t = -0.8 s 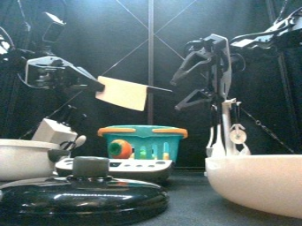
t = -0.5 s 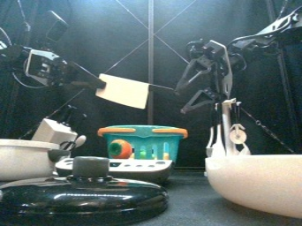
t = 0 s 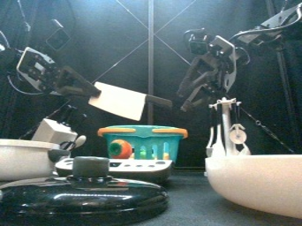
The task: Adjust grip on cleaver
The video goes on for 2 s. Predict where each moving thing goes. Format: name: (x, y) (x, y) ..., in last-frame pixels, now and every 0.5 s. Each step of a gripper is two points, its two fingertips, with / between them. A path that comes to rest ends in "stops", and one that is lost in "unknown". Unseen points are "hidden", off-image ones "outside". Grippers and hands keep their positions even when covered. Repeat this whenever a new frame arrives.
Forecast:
toy cleaver with black handle: (124, 101) (128, 109) (131, 117) (130, 119) (127, 120)
left gripper: (100, 94)/(98, 93) (105, 102)/(103, 101) (108, 108)/(106, 108) (107, 111)/(105, 110) (105, 114)/(103, 113)
right gripper: (179, 95)/(183, 109) (173, 105)/(179, 115) (168, 115)/(174, 120) (164, 125)/(168, 124) (160, 121)/(163, 121)

